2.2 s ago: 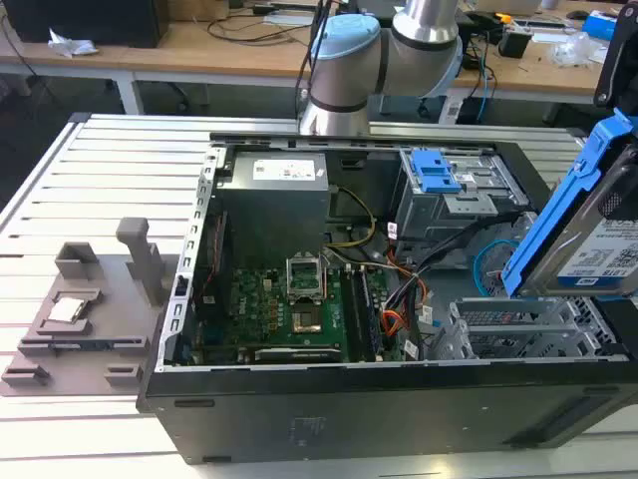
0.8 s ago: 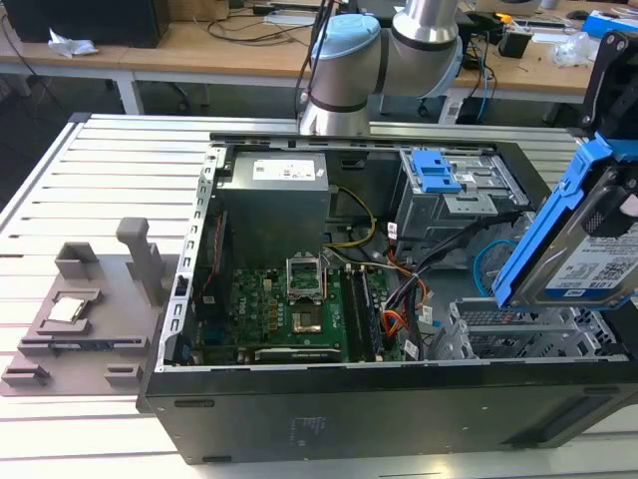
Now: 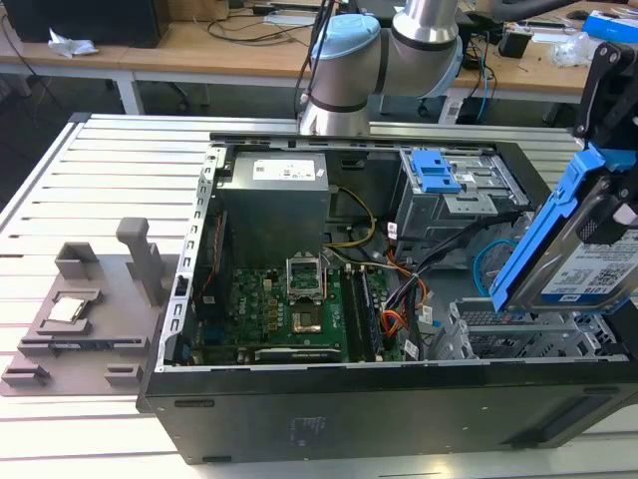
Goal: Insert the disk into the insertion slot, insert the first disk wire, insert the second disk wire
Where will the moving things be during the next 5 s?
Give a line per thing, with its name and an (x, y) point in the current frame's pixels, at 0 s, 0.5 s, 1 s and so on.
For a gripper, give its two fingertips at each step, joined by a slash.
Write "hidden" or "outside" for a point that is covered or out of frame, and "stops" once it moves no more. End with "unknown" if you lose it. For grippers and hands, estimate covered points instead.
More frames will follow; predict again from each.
hard drive in blue caddy: (599, 236) (595, 239) (589, 243) (580, 245) (571, 248) (560, 253) (556, 255) (552, 258) (548, 262) (544, 268) (540, 273)
gripper: (574, 207)/(593, 234) (571, 211)/(590, 238) (567, 216)/(585, 243) (559, 213)/(576, 240) (545, 221)/(561, 247) (537, 228)/(552, 254) (530, 229)/(545, 255) (527, 232)/(541, 258) (523, 237)/(536, 263) (520, 242)/(533, 267) (515, 249)/(528, 274)

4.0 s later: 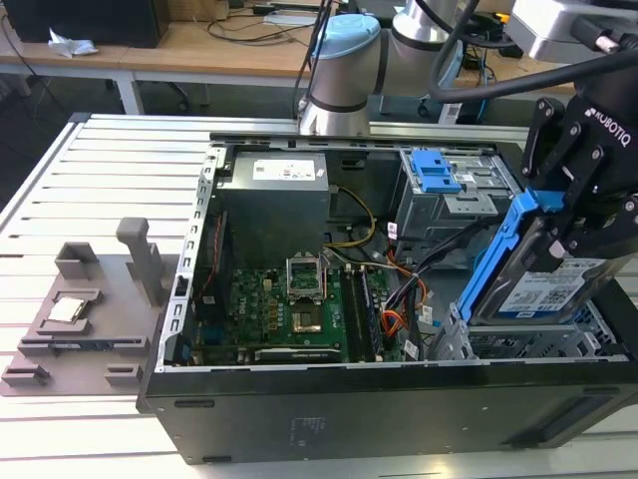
hard drive in blue caddy: (548, 262) (544, 268) (540, 273) (536, 279) (532, 284) (526, 295) (521, 306) (515, 316) (509, 327) stops
gripper: (523, 237)/(536, 263) (520, 242)/(533, 267) (515, 249)/(528, 274) (510, 257)/(522, 283) (506, 264)/(518, 289) (503, 268)/(515, 293) (502, 270)/(513, 295) (502, 270)/(513, 296) (501, 267)/(515, 299) (503, 274)/(512, 293) (507, 283)/(507, 283)

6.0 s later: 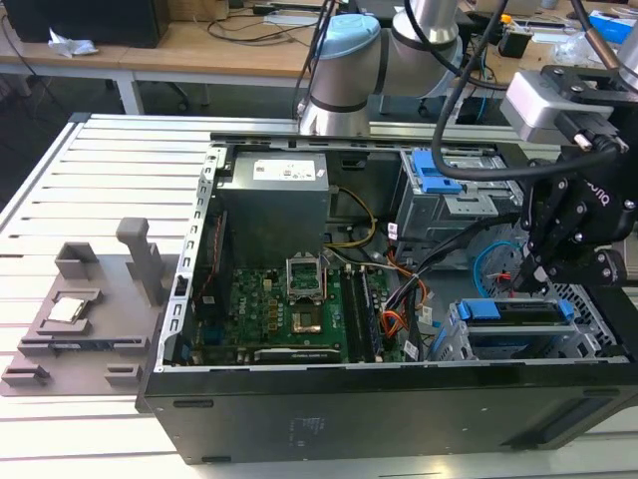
gripper: (524, 283)/(524, 283) (527, 284)/(527, 285) (527, 287)/(528, 288) (527, 288)/(528, 288) (528, 288)/(528, 288) (526, 285)/(529, 291) (521, 273)/(536, 303) (518, 267)/(532, 296) (516, 263)/(530, 292) (516, 263)/(530, 292) (513, 267)/(526, 296)

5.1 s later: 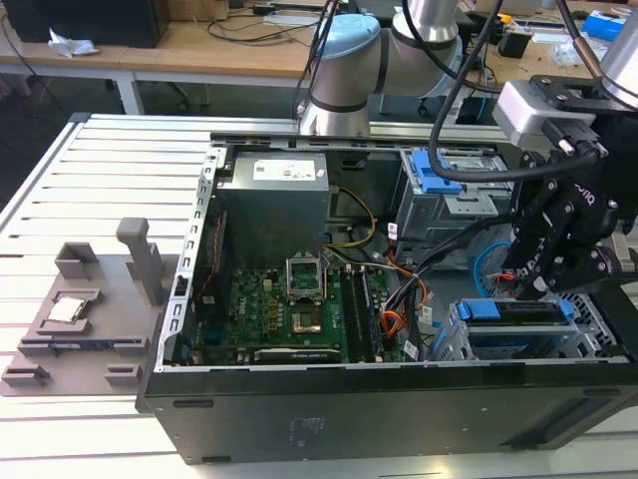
red and black power cable: (503, 277) (503, 277) (503, 277) (502, 277) (502, 277) (502, 278) (503, 280) (505, 283) (507, 287) (509, 292) (511, 294)
gripper: (512, 266)/(525, 295) (509, 257)/(522, 283) (514, 261)/(527, 288) (514, 262)/(527, 287) (518, 272)/(521, 278) (518, 272)/(521, 277) (518, 272)/(521, 278) (522, 280)/(525, 285) (527, 290)/(530, 296) (533, 301)/(536, 308) (537, 306)/(540, 313)

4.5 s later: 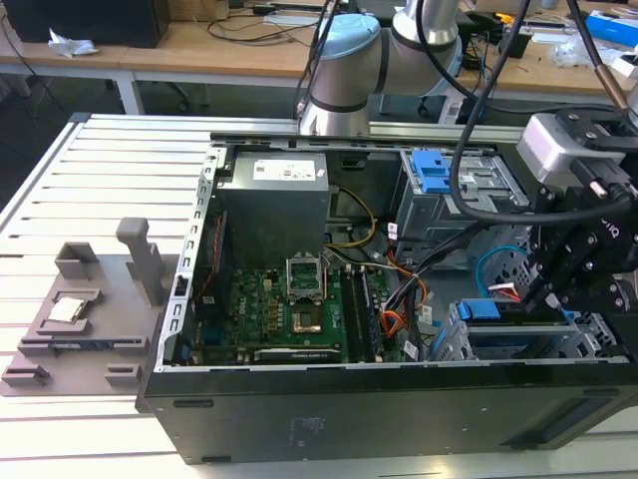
gripper: (533, 301)/(536, 308) (537, 306)/(540, 313) (532, 298)/(535, 304) (528, 287)/(531, 293) (531, 289)/(534, 294) (533, 290)/(535, 295) (535, 290)/(537, 296) (536, 293)/(539, 298) (536, 294)/(539, 299) stops

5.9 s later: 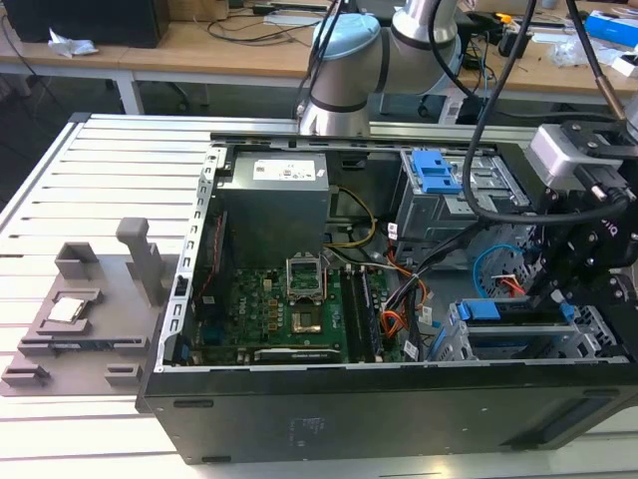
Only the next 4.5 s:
gripper: (536, 293)/(542, 305) (543, 282)/(550, 295) (548, 275)/(555, 287) (556, 274)/(556, 274) (556, 274)/(556, 274) (556, 274)/(556, 274) (554, 271)/(558, 277) (552, 268)/(559, 280) (558, 260)/(566, 273) (557, 260)/(564, 272)

